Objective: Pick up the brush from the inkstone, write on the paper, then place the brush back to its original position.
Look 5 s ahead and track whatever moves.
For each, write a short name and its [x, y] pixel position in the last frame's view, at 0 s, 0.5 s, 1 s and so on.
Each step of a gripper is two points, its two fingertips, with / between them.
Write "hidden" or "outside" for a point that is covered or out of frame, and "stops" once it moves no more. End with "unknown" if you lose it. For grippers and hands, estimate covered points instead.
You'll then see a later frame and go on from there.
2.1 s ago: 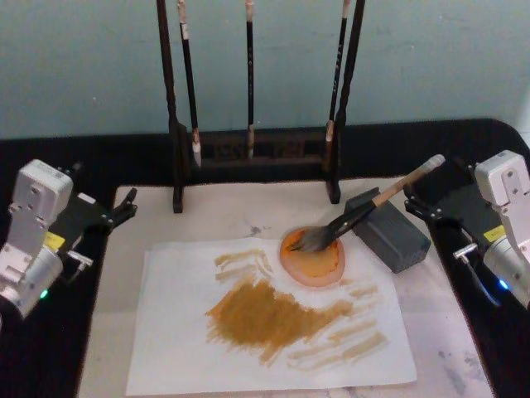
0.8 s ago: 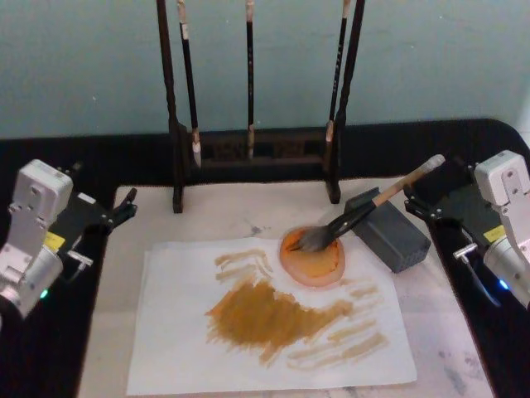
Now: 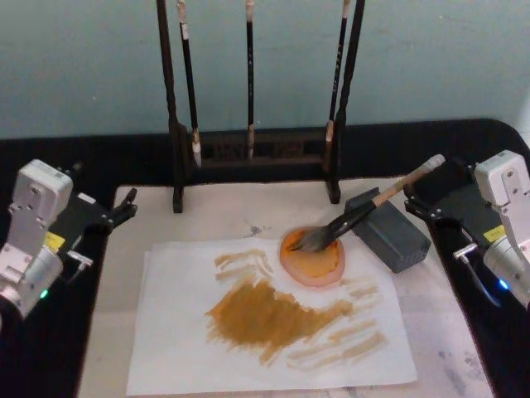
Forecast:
robot's right gripper: [406, 185]/[454, 157] [406, 185]/[454, 158] [407, 176]/[455, 162] [412, 163]/[448, 175] [408, 154]/[438, 177] [405, 148]/[430, 176] [399, 150]/[424, 178] [396, 152]/[420, 180] [394, 157]/[418, 185] [395, 158]/[417, 183] [401, 164]/[412, 176]

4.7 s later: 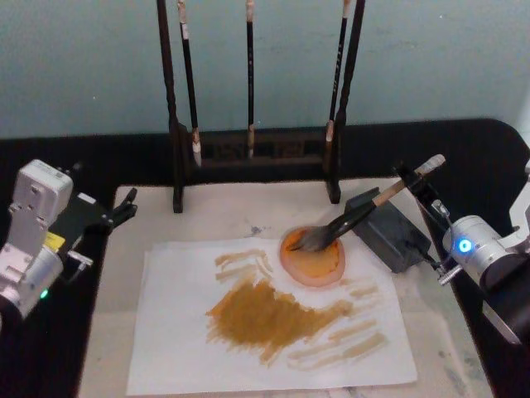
large calligraphy brush with wooden handle: [364, 207] [364, 209] [366, 207] [367, 197] [366, 174] [369, 157] [372, 162] [341, 159] [298, 168] [254, 182] [218, 197]
robot's right gripper: [397, 160]/[415, 180] [404, 168]/[410, 174] [405, 169]/[409, 174] [408, 150]/[413, 155] [397, 119]/[403, 123] [388, 92]/[395, 92] [385, 103]/[393, 100] [346, 100]/[355, 95] [286, 99]/[293, 93] [237, 117]/[243, 110] [201, 142]/[207, 134]

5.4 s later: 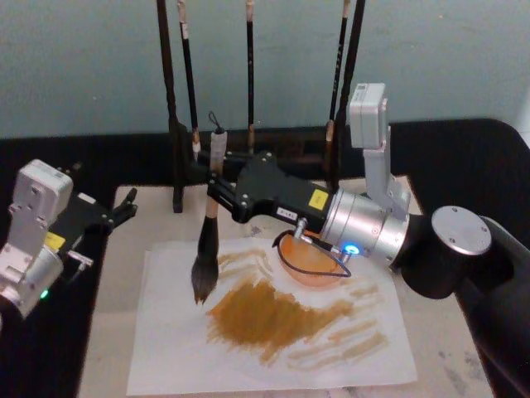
large calligraphy brush with wooden handle: [210, 218] [209, 230] [210, 228] [213, 222] [214, 216] [214, 213] [216, 209] [221, 200] [225, 191] [230, 177] [257, 150]
robot's right gripper: [193, 162]/[199, 153] [190, 174]/[196, 165] [191, 173]/[197, 165] [195, 169]/[201, 161] [198, 163]/[204, 155] [196, 162]/[202, 154] [196, 162]/[202, 154] [197, 156]/[203, 148] [201, 146]/[207, 138] [209, 132]/[216, 124] [243, 95]/[251, 88]

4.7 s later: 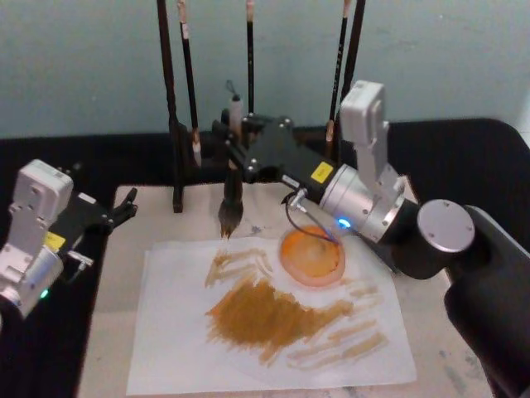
large calligraphy brush with wooden handle: [233, 168] [278, 143] [332, 145] [351, 170] [360, 189] [359, 197] [360, 200] [360, 200] [362, 202] [364, 204] [367, 209]
robot's right gripper: [216, 120]/[223, 112] [274, 84]/[282, 78] [349, 82]/[357, 80] [380, 114]/[387, 116] [392, 135]/[398, 138] [393, 142]/[398, 146] [395, 149]/[400, 152] [394, 147]/[401, 153] [387, 141]/[406, 156] [383, 139]/[410, 159] [385, 141]/[411, 162]

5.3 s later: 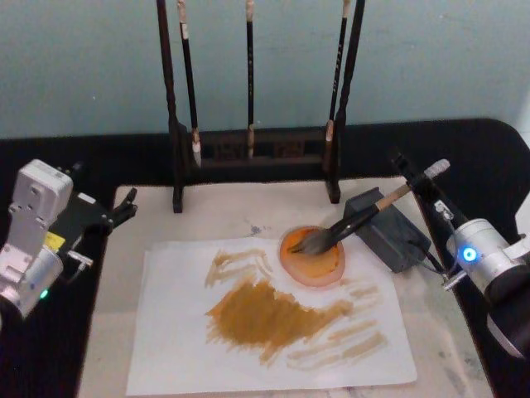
robot's right gripper: [395, 148]/[421, 170] [405, 156]/[431, 179] [418, 168]/[445, 192] [444, 167]/[480, 185] [409, 160]/[458, 157] [382, 185]/[433, 166] stops

